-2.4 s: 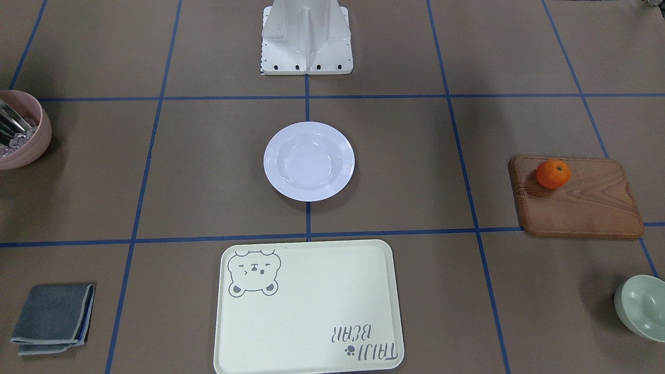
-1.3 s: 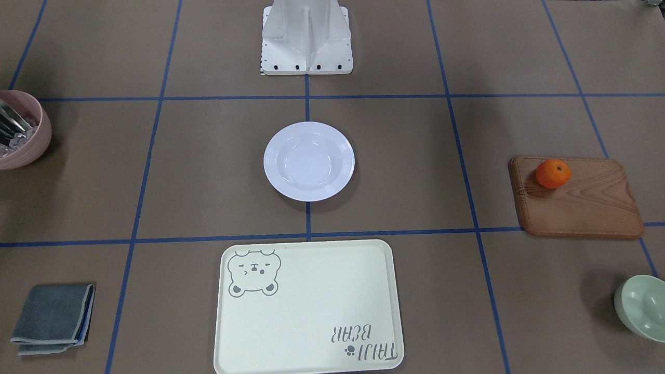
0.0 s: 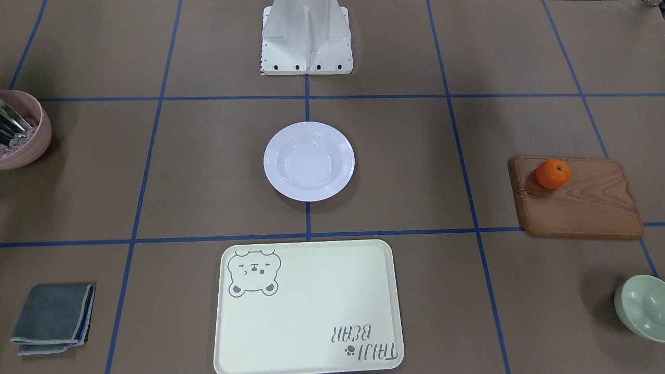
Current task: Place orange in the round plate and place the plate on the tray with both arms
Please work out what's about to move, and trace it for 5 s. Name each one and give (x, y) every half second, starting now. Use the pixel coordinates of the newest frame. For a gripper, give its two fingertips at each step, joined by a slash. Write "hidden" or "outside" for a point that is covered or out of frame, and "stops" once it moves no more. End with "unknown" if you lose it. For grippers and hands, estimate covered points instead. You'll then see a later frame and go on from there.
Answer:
orange fruit: (553, 173) (553, 173) (553, 173) (553, 173) (553, 173) (553, 173) (540, 172) (524, 169) (469, 163) (384, 153) (321, 148)
robot's left gripper: outside outside outside/(629, 147) (607, 168)/(570, 168) (582, 171)/(546, 170) (571, 173)/(537, 172) (566, 175)/(536, 175) (548, 170)/(522, 170) (469, 160)/(443, 162) (369, 146)/(342, 148) (332, 151)/(306, 154)

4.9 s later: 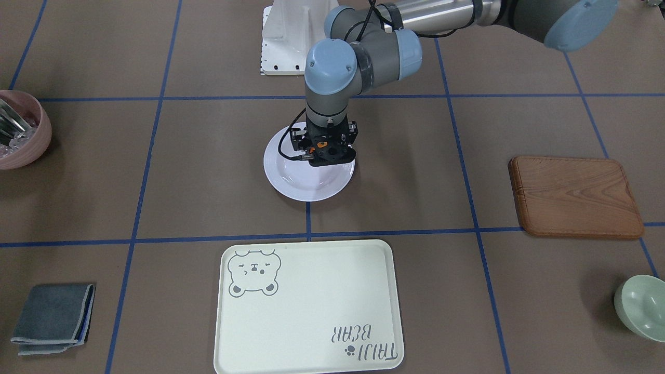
orange fruit: (323, 146) (316, 151) (309, 155) stops
robot's left gripper: (337, 149)/(310, 152) (328, 156)/(301, 159) (326, 156)/(300, 158) (328, 154)/(295, 157) (343, 155)/(307, 157) (400, 153)/(362, 152) (440, 163)/(401, 164) (466, 167)/(427, 170) (479, 170)/(439, 174) (485, 173)/(445, 177) (490, 172)/(450, 178)
robot's right gripper: outside outside outside (6, 151)/outside (67, 147)/(29, 160) (139, 149)/(105, 163) (178, 167)/(148, 181) (206, 158)/(179, 170) (249, 148)/(225, 158) (266, 142)/(250, 149) (268, 142)/(256, 148)

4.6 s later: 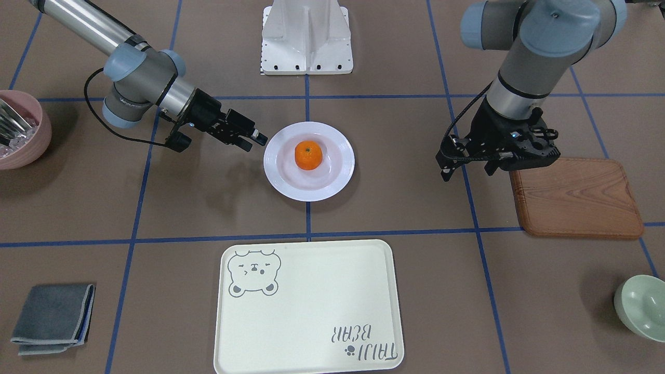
orange fruit: (309, 155) (310, 155) (312, 156) (317, 157) (326, 161) (329, 176) (332, 192) (322, 235) (308, 290) (305, 309) (307, 314)
white round plate: (309, 161) (311, 161) (313, 162) (317, 163) (325, 165) (324, 173) (323, 182) (315, 221) (304, 274) (302, 292) (305, 298)
robot's left gripper: (486, 173)/(446, 177) (491, 172)/(451, 178) (494, 172)/(455, 178) (496, 172)/(456, 176) (497, 172)/(457, 176) (498, 172)/(458, 177) (510, 175)/(469, 179) (539, 178)/(496, 182) (563, 172)/(518, 176) (566, 167)/(522, 171) (566, 166)/(522, 170)
robot's right gripper: (266, 142)/(251, 148) (270, 142)/(257, 148) (282, 146)/(269, 151) (288, 149)/(279, 152) (290, 150)/(288, 151) (293, 146)/(292, 147) (290, 153)/(289, 153) (285, 193)/(284, 194) (278, 237)/(278, 237) (280, 263)/(279, 263) (287, 262)/(287, 261)

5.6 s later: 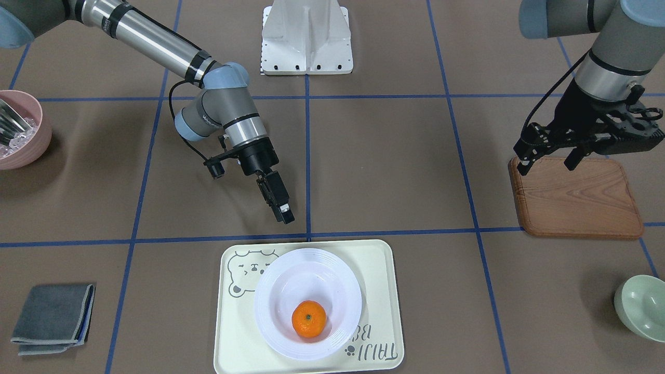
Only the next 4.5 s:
robot's left gripper: (566, 168)/(522, 172) (579, 167)/(534, 170) (619, 166)/(571, 163) outside/(626, 153) outside/(648, 142) outside/(660, 139) outside outside outside outside
robot's right gripper: (290, 223)/(283, 222) (280, 201)/(264, 202) (230, 216)/(202, 216) (91, 205)/(51, 212) outside outside outside outside outside outside

